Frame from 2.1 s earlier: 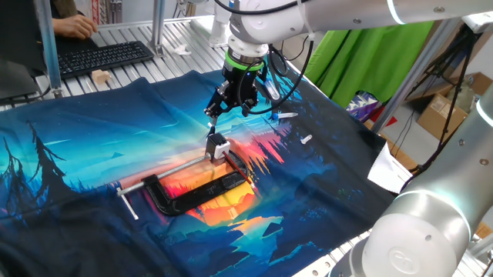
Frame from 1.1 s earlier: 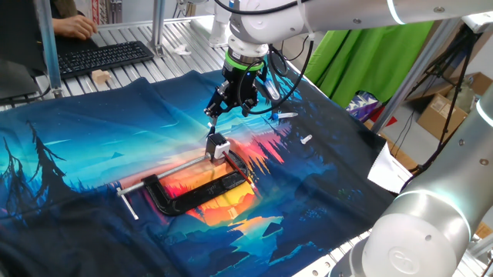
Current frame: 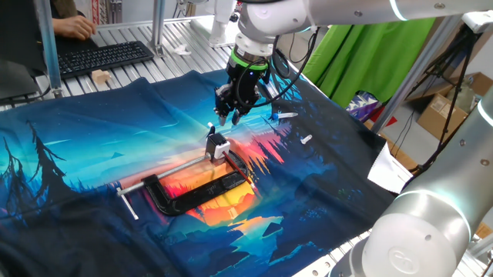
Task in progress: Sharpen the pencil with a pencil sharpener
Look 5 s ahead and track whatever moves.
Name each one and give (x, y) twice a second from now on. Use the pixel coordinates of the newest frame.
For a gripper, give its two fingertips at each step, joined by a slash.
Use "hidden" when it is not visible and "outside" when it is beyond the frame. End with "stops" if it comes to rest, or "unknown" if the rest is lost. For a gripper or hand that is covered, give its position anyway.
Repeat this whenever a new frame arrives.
gripper: (221, 124)/(232, 123) (227, 124)/(227, 124) (226, 121)/(226, 121) (217, 111)/(217, 111) (209, 101)/(209, 101) (205, 100)/(205, 100) (201, 103)/(201, 103) (199, 106)/(199, 106) stops

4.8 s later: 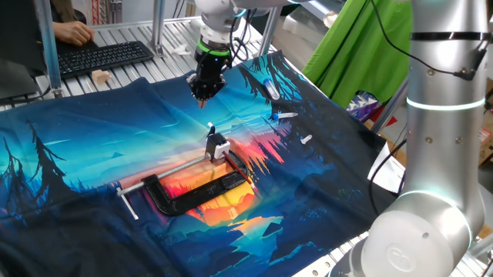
gripper: (199, 107)/(199, 107) (199, 107)/(199, 107) (198, 108)/(198, 108) (188, 114)/(194, 114) (184, 120)/(189, 119) (181, 123)/(187, 122) (181, 124)/(186, 124) (182, 122)/(188, 122) (183, 120)/(195, 118) (190, 116)/(201, 114) (203, 114)/(208, 113)

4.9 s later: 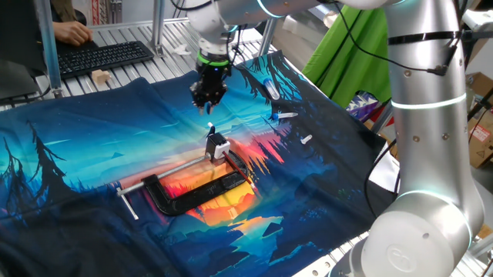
gripper: (201, 114)/(207, 113) (207, 114)/(212, 113) (194, 116)/(200, 115) (186, 118)/(191, 117) (192, 115)/(198, 114) (196, 115)/(202, 114) (196, 116)/(202, 115) (198, 117)/(204, 116) (201, 120)/(207, 119) (203, 122)/(208, 121) (204, 124)/(209, 123)

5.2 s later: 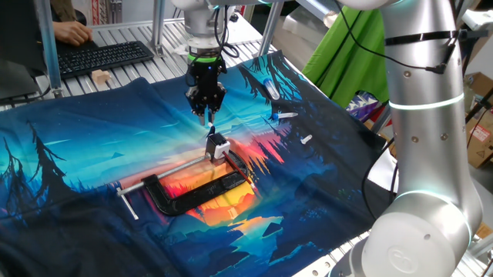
gripper: (204, 124)/(210, 123) (204, 125)/(209, 123) (205, 124)/(208, 123) (205, 124)/(208, 123) (205, 124)/(208, 123) (205, 124)/(208, 123) (205, 124)/(208, 123) (198, 126)/(215, 121) (192, 134)/(215, 127) (193, 138)/(210, 133) (192, 143)/(209, 138)

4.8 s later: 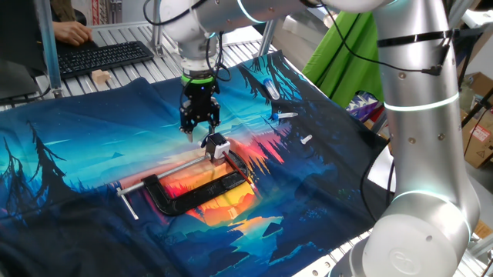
gripper: (192, 141)/(210, 137) (192, 145)/(209, 140) (194, 146)/(206, 142) (193, 146)/(205, 142) (194, 146)/(205, 142) (194, 146)/(204, 142) (197, 145)/(202, 143) (197, 145)/(202, 143) (198, 144)/(200, 143) (200, 144)/(202, 143) (203, 143)/(205, 142)

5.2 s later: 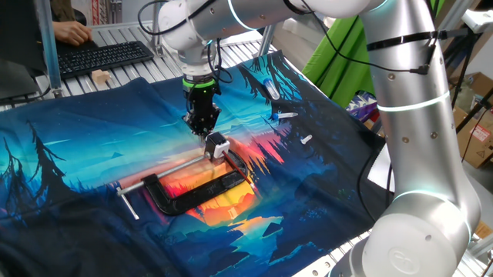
gripper: (203, 142)/(205, 141) (205, 141)/(207, 140) (207, 137)/(209, 136) (208, 134)/(210, 133) (206, 129)/(208, 128) (204, 127)/(206, 126) (201, 126)/(204, 125) (199, 127)/(201, 127) (196, 131)/(198, 130) (193, 133)/(195, 132) (191, 136)/(194, 135)

